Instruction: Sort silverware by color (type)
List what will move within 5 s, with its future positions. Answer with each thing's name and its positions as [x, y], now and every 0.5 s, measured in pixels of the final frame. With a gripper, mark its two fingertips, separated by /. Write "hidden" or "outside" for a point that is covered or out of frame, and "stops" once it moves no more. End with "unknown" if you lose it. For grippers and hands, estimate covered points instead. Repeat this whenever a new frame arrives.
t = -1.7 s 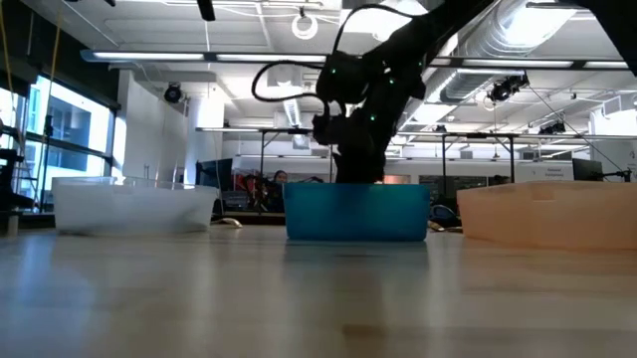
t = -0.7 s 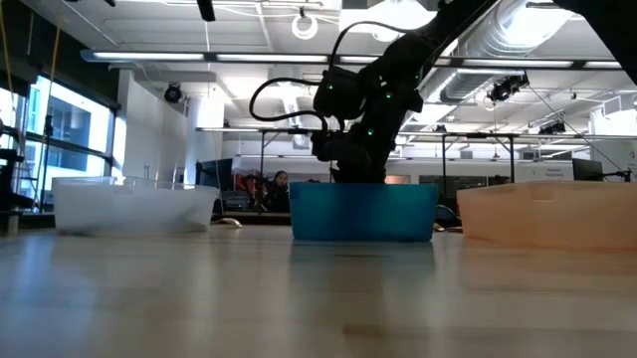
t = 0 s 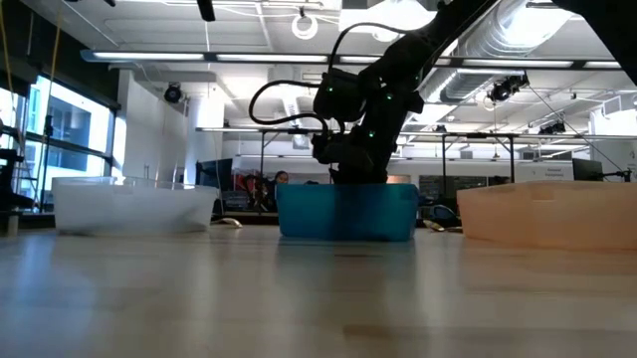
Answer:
robot's right gripper: [334, 225]/[342, 228] [333, 196]/[340, 200] [355, 113]/[359, 124] [367, 12]/[366, 35] outside/[364, 12] outside stops

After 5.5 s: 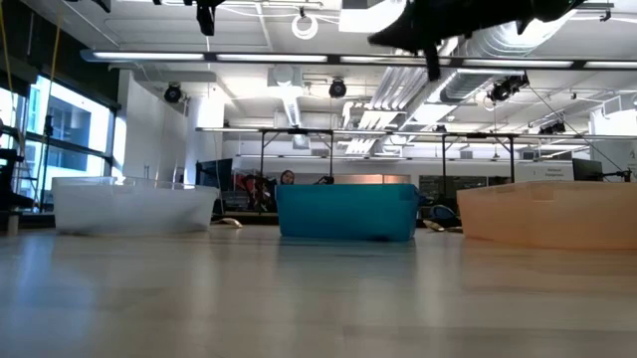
robot's right gripper: [370, 42]/[370, 42] [426, 116]/[426, 116] [453, 162]/[453, 162] [472, 210]/[472, 210] [473, 211]/[487, 216] [484, 214]/[498, 219] [489, 226]/[502, 231] [495, 232]/[507, 235] [508, 234]/[510, 235] [503, 226]/[506, 227] [492, 198]/[495, 199]

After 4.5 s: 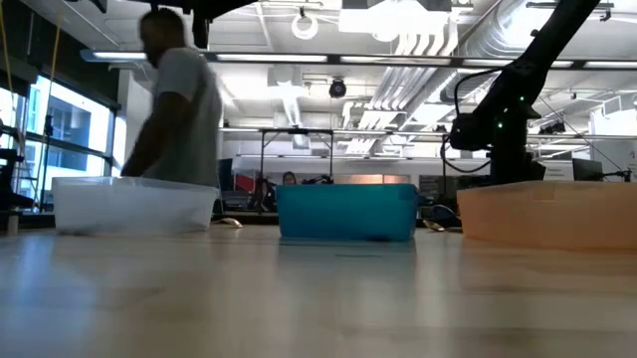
gray utensil: hidden hidden [478, 165] [416, 103] [391, 22] hidden [399, 2] [397, 2] [395, 3] [383, 24] [357, 121]
robot's right gripper: [503, 226]/[506, 227] [492, 198]/[495, 199] [485, 170]/[488, 171] [410, 109]/[412, 111] outside outside outside outside outside [371, 4]/[370, 7] [351, 127]/[353, 128]

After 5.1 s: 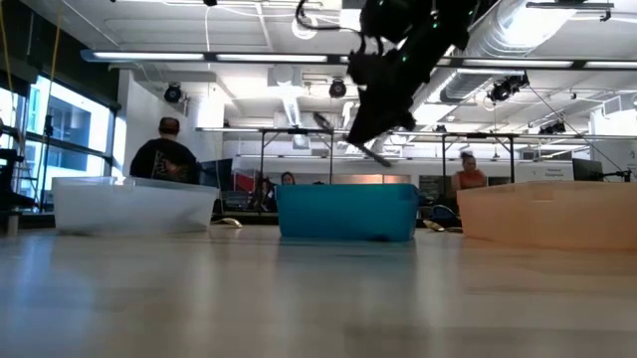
robot's right gripper: [351, 144]/[352, 145] [353, 202]/[354, 203] [355, 218]/[357, 218] [355, 220]/[359, 221] [353, 221]/[364, 223] [351, 221]/[364, 222] [348, 164]/[357, 169] [381, 81]/[386, 93] [393, 21]/[394, 44] outside outside

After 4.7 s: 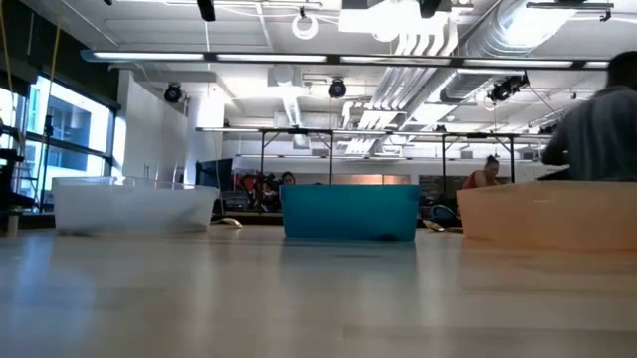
robot's left gripper: outside outside outside outside outside outside outside outside outside [244, 88]/[252, 83] [215, 168]/[225, 169]

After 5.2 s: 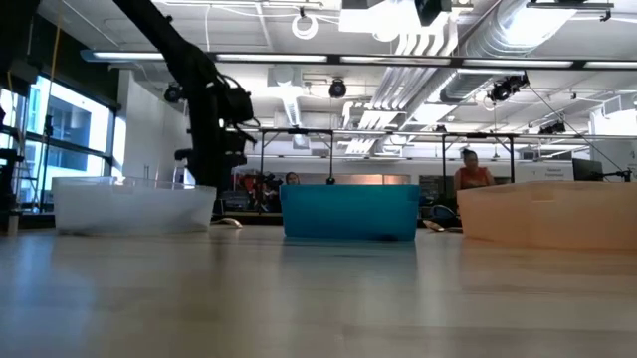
gray knife: hidden hidden hidden hidden hidden hidden hidden hidden [222, 143] [249, 95] [283, 36]
robot's left gripper: [209, 191]/[218, 193] [210, 202]/[217, 207] [205, 207]/[212, 213] [206, 214]/[213, 219] [204, 213]/[212, 218] [204, 215]/[206, 216] [204, 216]/[204, 216] [218, 185]/[218, 185] [244, 128]/[244, 128] [279, 53]/[279, 53] outside

